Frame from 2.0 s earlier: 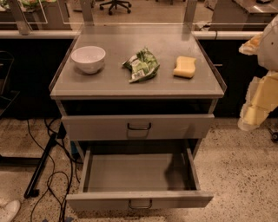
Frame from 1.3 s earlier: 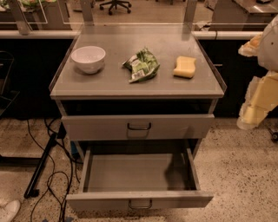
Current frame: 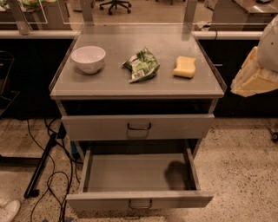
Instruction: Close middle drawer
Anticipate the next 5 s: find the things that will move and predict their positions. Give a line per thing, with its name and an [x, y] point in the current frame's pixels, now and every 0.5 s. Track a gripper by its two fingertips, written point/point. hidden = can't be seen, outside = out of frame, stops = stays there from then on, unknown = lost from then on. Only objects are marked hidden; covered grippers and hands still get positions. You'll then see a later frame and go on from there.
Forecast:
robot gripper: [232, 86]/[232, 91] [231, 97]/[232, 102] [228, 125]/[229, 130] [222, 164]/[223, 168] [217, 180]/[218, 184] [212, 189]/[213, 193] [201, 206]/[202, 210] [200, 211]/[201, 215] [197, 219]/[199, 220] [194, 219]/[195, 220] [194, 219]/[195, 220]

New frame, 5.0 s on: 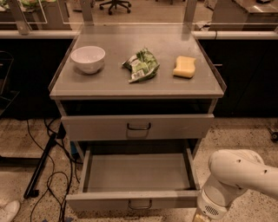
robot gripper: [194, 219]/[195, 220] [187, 215]/[188, 218] [184, 214]/[185, 218] [180, 216]/[181, 220] [174, 216]/[175, 220] [174, 209]/[174, 213] [173, 202]/[174, 205] [172, 201]/[174, 204] [178, 207]/[179, 211] [176, 205]/[177, 209] [170, 199]/[172, 203]

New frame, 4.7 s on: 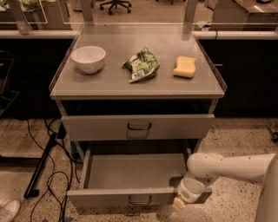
grey drawer with metal handle: [139, 175] [139, 172] [139, 170] [139, 168] [139, 168] [139, 167] [139, 163] [139, 160] stops
robot gripper: [174, 203]/[175, 206] [169, 197]/[170, 201] [165, 193]/[167, 197] [164, 191]/[165, 194] [164, 190]/[165, 194] [165, 187]/[164, 195] [167, 179]/[161, 202] [169, 174]/[158, 207] [168, 178]/[159, 203] [166, 182]/[162, 196] [164, 185]/[165, 189]

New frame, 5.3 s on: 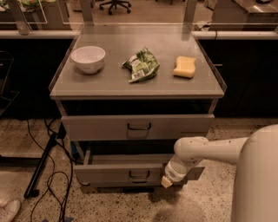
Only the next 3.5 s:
grey drawer with metal handle: [139, 159] [138, 157] [138, 154] [138, 152] [138, 151] [138, 149] stops
robot gripper: [162, 181]/[164, 184] [160, 177]/[161, 180] [158, 174]/[159, 177] [156, 170]/[158, 173] [155, 166]/[156, 169] [156, 163]/[158, 166] [158, 160]/[159, 163] [161, 163]/[162, 166]

